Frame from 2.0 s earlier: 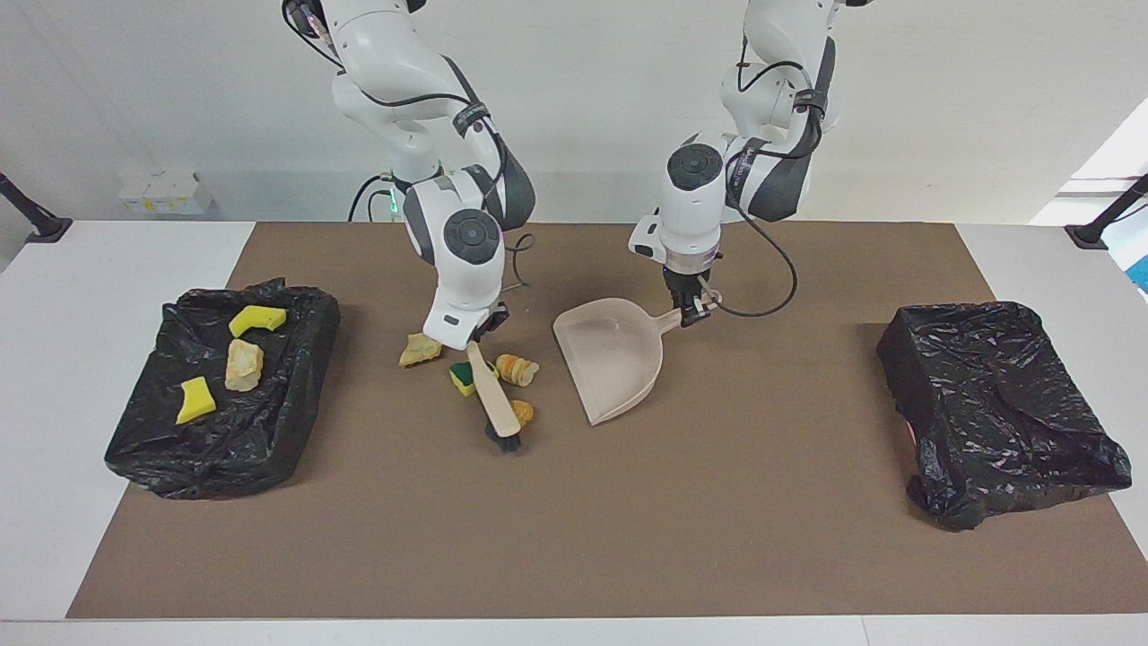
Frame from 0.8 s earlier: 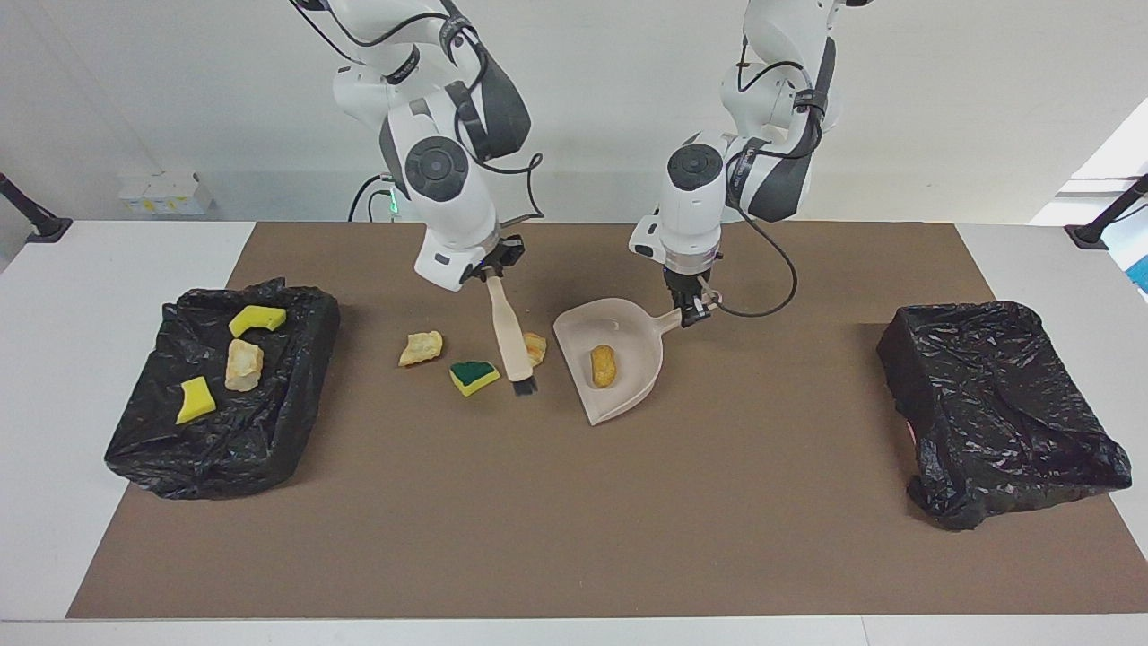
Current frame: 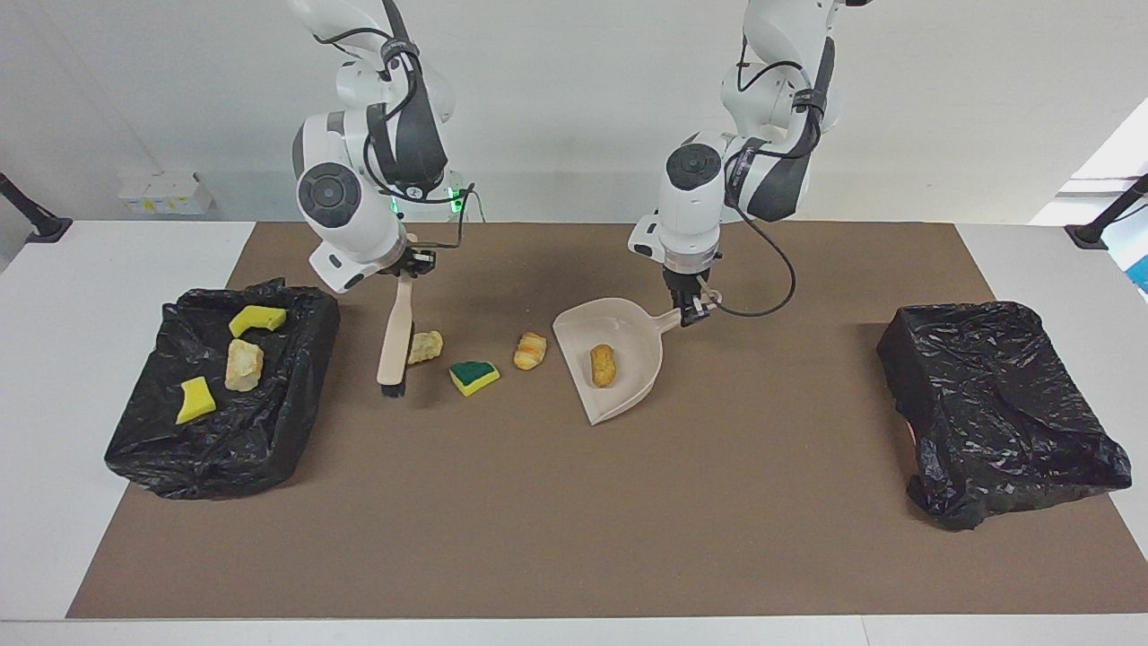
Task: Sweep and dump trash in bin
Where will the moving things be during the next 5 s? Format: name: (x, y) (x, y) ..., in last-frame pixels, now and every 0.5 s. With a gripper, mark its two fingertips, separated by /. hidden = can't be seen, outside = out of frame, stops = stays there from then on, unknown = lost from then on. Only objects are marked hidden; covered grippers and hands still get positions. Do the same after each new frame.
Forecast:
beige hand brush: (396, 332) (388, 318) (434, 321) (505, 327) (578, 315) (531, 329) (482, 383) (500, 396) (522, 392) (559, 346) (533, 346)
beige dustpan: (613, 353) (615, 347) (615, 345) (615, 345) (615, 345) (615, 345) (619, 348) (619, 348) (619, 348) (624, 348) (641, 350)
green and yellow sponge: (474, 377) (474, 377) (487, 381) (516, 399) (530, 404) (531, 404) (531, 404) (533, 404) (541, 392) (596, 346) (616, 341)
pale yellow chunk: (422, 348) (422, 348) (462, 348) (528, 350) (603, 338) (601, 339) (604, 341) (606, 341) (606, 341) (622, 325) (642, 323)
small striped croissant: (529, 350) (529, 350) (529, 350) (556, 349) (619, 322) (624, 323) (628, 326) (629, 327) (630, 327) (638, 328) (657, 331)
golden brown nugget: (603, 364) (603, 357) (603, 355) (605, 355) (630, 357) (631, 357) (636, 360) (638, 362) (639, 362) (640, 364) (654, 367)
robot's left gripper: (678, 308)/(685, 320) (679, 305)/(686, 318) (679, 305)/(686, 318) (680, 305)/(687, 318) (680, 305)/(687, 318) (681, 306)/(688, 318) (684, 308)/(691, 320) (686, 308)/(693, 321) (686, 308)/(693, 321) (689, 310)/(695, 323) (715, 321)/(720, 335)
robot's right gripper: (388, 266)/(401, 267) (394, 263)/(406, 264) (442, 273)/(454, 274) (510, 281)/(522, 280) (568, 266)/(580, 263) (514, 279)/(527, 277) (454, 329)/(467, 326) (482, 345)/(495, 342) (543, 307)/(554, 303) (543, 292)/(554, 289) (506, 297)/(518, 296)

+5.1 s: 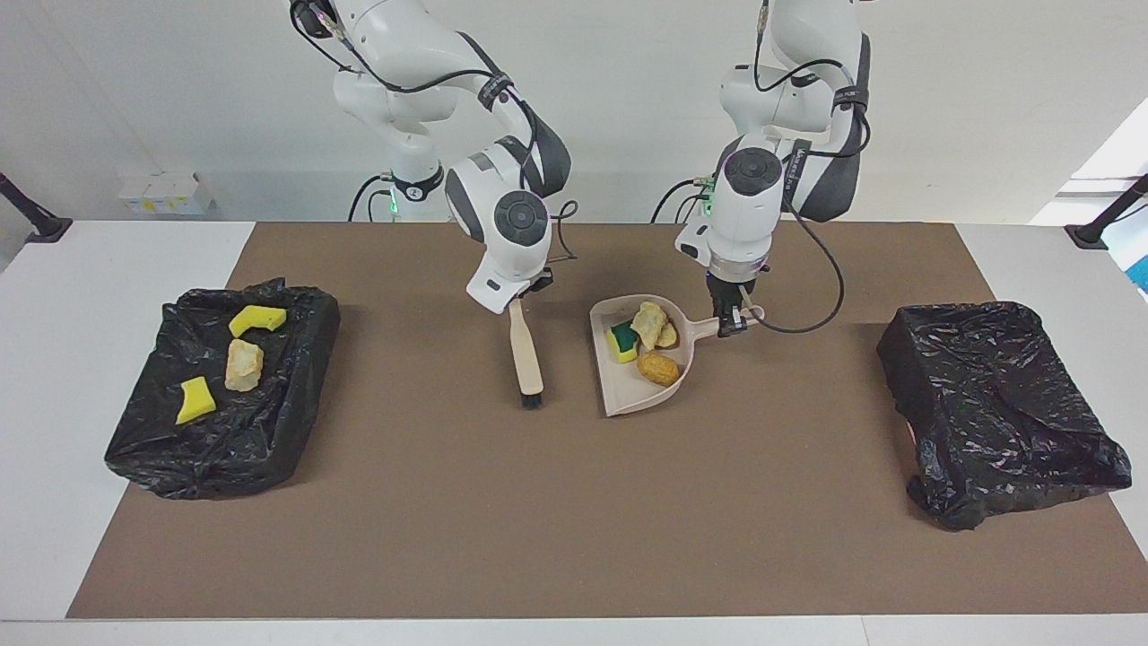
beige hand brush: (524, 348) (593, 309) (618, 284) stops
beige dustpan: (646, 350) (754, 359) (883, 361) (951, 361) (1052, 363) (1086, 366) (1085, 365) (1021, 379) (883, 423) (754, 449) (684, 452)
green and yellow sponge: (621, 341) (725, 348) (847, 350) (913, 351) (990, 357) (952, 373) (938, 368) stops
pale yellow chunk: (648, 323) (757, 328) (883, 328) (948, 328) (1019, 334) (965, 358) (954, 362) stops
small striped croissant: (662, 332) (772, 337) (895, 336) (963, 334) (1045, 339) (1008, 363) (988, 370) stops
golden brown nugget: (658, 368) (770, 378) (906, 379) (977, 378) (1060, 382) (1008, 400) (969, 402) stops
robot's left gripper: (728, 324)/(733, 338) (836, 327)/(843, 342) (960, 319)/(972, 333) (1106, 304)/(1125, 318) (1144, 306)/outside outside outside (1130, 309)/(1146, 327) (958, 349)/(977, 363) (787, 362)/(806, 371) (671, 359)/(689, 362)
robot's right gripper: (510, 293)/(523, 293) (580, 265)/(592, 266) (603, 242)/(615, 242) (601, 246)/(626, 245) (578, 254)/(624, 254) (495, 276)/(548, 273) (443, 273)/(501, 274) (378, 262)/(441, 261) (299, 261)/(366, 262) (268, 233)/(337, 239) (266, 216)/(330, 222)

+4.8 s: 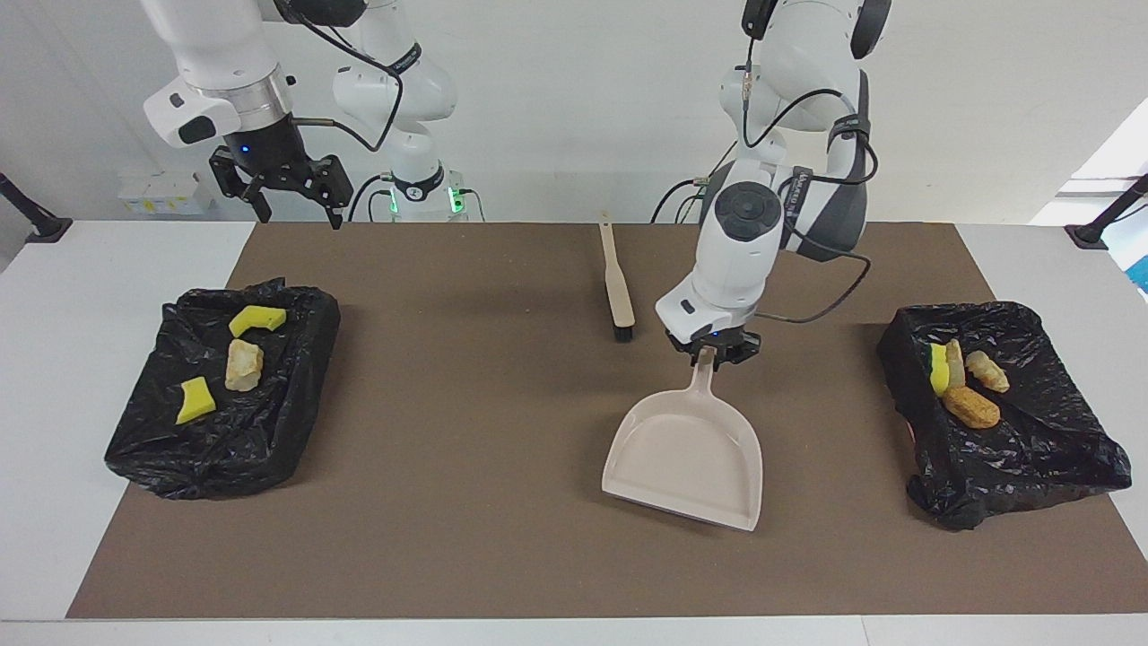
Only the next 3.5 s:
beige dustpan: (685, 452) (680, 452) (629, 445) stops
robot's left gripper: (698, 363)/(716, 367) (637, 356)/(656, 357) (614, 366)/(631, 367) (616, 371)/(652, 371) (708, 348)/(766, 357) (843, 273)/(908, 281) (872, 228)/(940, 239) (870, 228)/(936, 239)

